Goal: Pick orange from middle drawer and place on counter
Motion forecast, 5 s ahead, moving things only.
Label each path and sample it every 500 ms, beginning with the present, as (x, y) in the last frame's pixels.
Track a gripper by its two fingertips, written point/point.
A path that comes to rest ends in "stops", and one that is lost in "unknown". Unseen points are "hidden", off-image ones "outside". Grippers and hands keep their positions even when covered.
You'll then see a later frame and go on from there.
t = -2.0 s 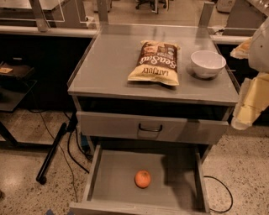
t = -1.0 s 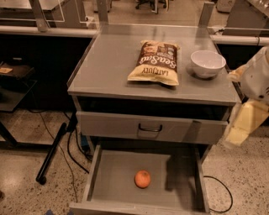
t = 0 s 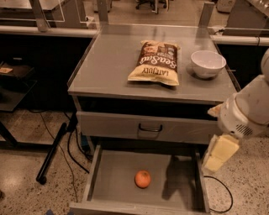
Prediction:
robot gripper: (207, 170)/(208, 112) (194, 184)/(201, 131) (189, 193)/(197, 143) (183, 202)/(191, 154) (174, 208)/(182, 167) (170, 209)/(178, 169) (163, 206)/(173, 167) (160, 205)/(170, 166) (155, 204)/(166, 166) (149, 202)/(163, 165) (146, 202)/(160, 166)

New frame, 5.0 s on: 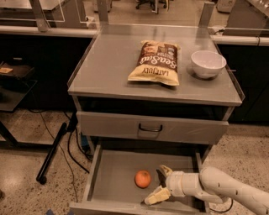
orange: (142, 179) (142, 179) (142, 179) (142, 179) (142, 179) (142, 179) (141, 179) (140, 177) (140, 174) (138, 166) (139, 159)
robot gripper: (146, 202)/(160, 166) (142, 201)/(156, 167) (138, 200)/(153, 167) (135, 198)/(151, 167) (132, 197)/(149, 167) (131, 191)/(145, 169) (132, 186)/(143, 171) (131, 183)/(142, 169) (130, 180)/(142, 166) (129, 173)/(141, 158) (129, 166)/(141, 150)

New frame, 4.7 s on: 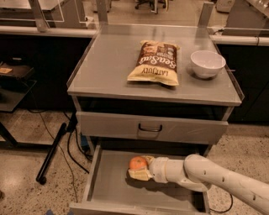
orange: (138, 165) (140, 156) (141, 149) (142, 145) (141, 136) (140, 122) (137, 110) (130, 98) (126, 90) (118, 79) (108, 68)
robot gripper: (129, 172)/(140, 157) (130, 163)/(141, 147) (131, 157)/(143, 140) (132, 154)/(144, 136) (130, 146)/(142, 127) (129, 131)/(141, 111) (126, 120)/(138, 99) (120, 109)/(132, 88) (115, 100)/(128, 80) (107, 90)/(120, 69) (97, 78)/(110, 58)

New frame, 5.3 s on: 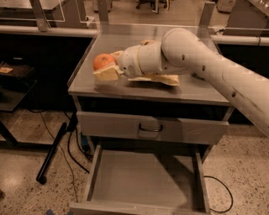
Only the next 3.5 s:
orange: (104, 64) (100, 61) (99, 62) (98, 64) (97, 67) stops
robot gripper: (94, 73)/(107, 55) (91, 71)/(104, 52) (90, 71)/(102, 53) (89, 73)/(101, 56) (88, 76)/(100, 58) stops

